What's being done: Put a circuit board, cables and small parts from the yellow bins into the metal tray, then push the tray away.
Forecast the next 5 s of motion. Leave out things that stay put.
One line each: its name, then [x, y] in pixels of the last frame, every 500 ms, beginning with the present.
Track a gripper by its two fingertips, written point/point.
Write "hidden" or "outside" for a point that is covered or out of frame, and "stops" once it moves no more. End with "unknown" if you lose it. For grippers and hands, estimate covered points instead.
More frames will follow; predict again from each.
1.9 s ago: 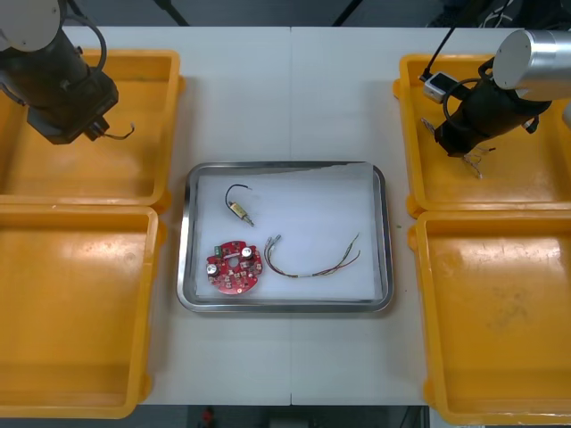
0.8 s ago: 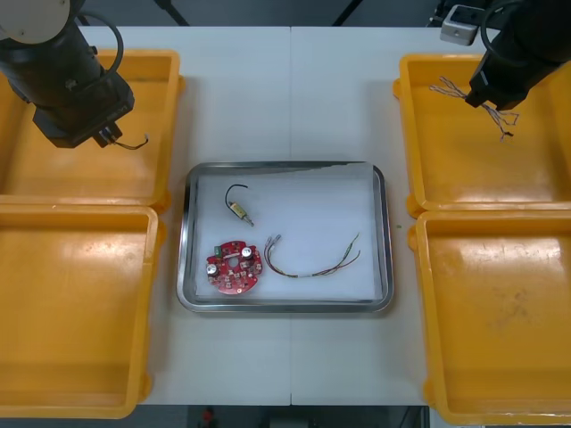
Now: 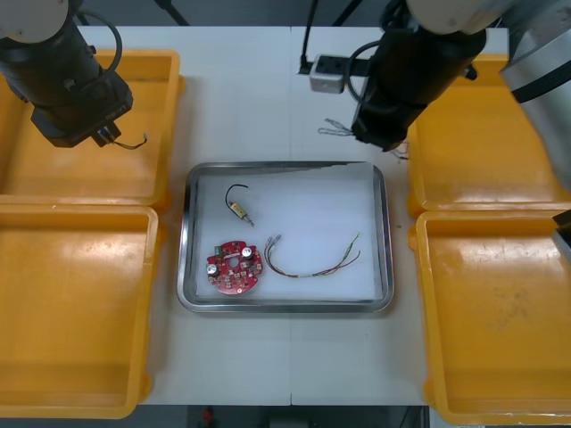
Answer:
thin gray twisted cable: [367, 140] [315, 193] [316, 204] [318, 214] stops
blue and silver solenoid with wire: [120, 140] [119, 139] [119, 139] [119, 139] [118, 140] [118, 142] [128, 139] [180, 135] [230, 154] [258, 164] [268, 182]
robot's left gripper: [115, 137]/[106, 144] [114, 137]/[106, 143] [114, 137]/[106, 143] [114, 137]/[106, 143] [114, 137]/[106, 143] [114, 138]/[105, 145] [119, 137]/[110, 143] [178, 134]/[172, 142] [227, 153]/[221, 161] [259, 163]/[253, 171] [270, 182]/[264, 189]
robot's right gripper: [359, 141]/[360, 140] [309, 196]/[309, 196] [309, 217]/[309, 214] [320, 227]/[321, 200] [336, 187]/[342, 158] [393, 135]/[415, 119] [472, 143]/[502, 138] [522, 187]/[554, 188] [540, 228]/outside stops

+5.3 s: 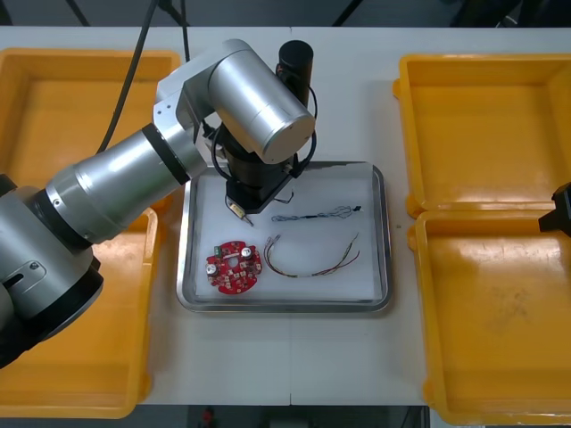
robot's left gripper: [272, 194]/[266, 201] [269, 195]/[261, 205] [275, 186]/[257, 207] [232, 136]/[208, 160] [151, 122]/[114, 136] [76, 159]/[39, 169] [50, 207]/[14, 212] [46, 223]/[10, 228] [37, 223]/[1, 229] stops
robot's right gripper: [541, 227]/outside [540, 227]/outside [540, 227]/outside [532, 223]/[567, 223] [500, 231]/[532, 225] [445, 238]/[472, 223] [393, 256]/[414, 231] [356, 286]/[359, 251] [311, 305]/[310, 272] [287, 321]/[286, 290] [283, 328]/[282, 297]

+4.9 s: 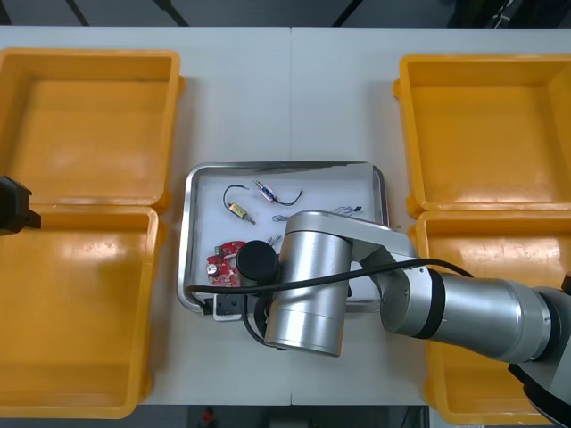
thin gray twisted cable: [318, 214] [316, 217] [315, 198] [320, 165] [323, 131] [324, 100] [327, 77] [327, 65] hidden hidden hidden
blue and silver solenoid with wire: [276, 194] [274, 198] [272, 181] [279, 149] [284, 114] [288, 82] [291, 59] [293, 48] hidden hidden [293, 50]
metal tray with white liner: [285, 236] [284, 240] [284, 220] [289, 184] [293, 146] [294, 111] [296, 86] [296, 75] [296, 77] stops
round red circuit board: [234, 267] [233, 271] [234, 252] [239, 214] [244, 173] [246, 135] [250, 107] [251, 95] [252, 99] stops
brass solenoid with black wire: [236, 206] [235, 210] [235, 192] [242, 158] [248, 122] [252, 87] [257, 63] [258, 52] stops
curved multicolored cable: [312, 259] [310, 262] [310, 242] [315, 205] [319, 181] hidden [319, 106] [319, 94] hidden hidden [321, 100]
robot's right gripper: [284, 326]/[282, 296] [282, 317]/[282, 307] [283, 297]/[283, 288] [292, 251]/[292, 243] [292, 205]/[292, 197] [287, 166]/[288, 159] [287, 129]/[288, 123] [288, 121]/[289, 115] [300, 141]/[304, 112] [308, 157]/[322, 129] [363, 153]/[391, 134]

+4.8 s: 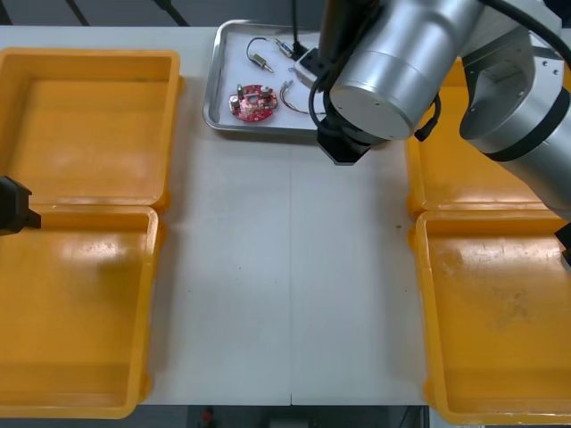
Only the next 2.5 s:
robot's right gripper: [337, 149]/[361, 126] [403, 160]/[436, 151] [478, 182]/[514, 184] [533, 219]/[569, 224] [535, 226]/[569, 233] [536, 228]/[569, 236]

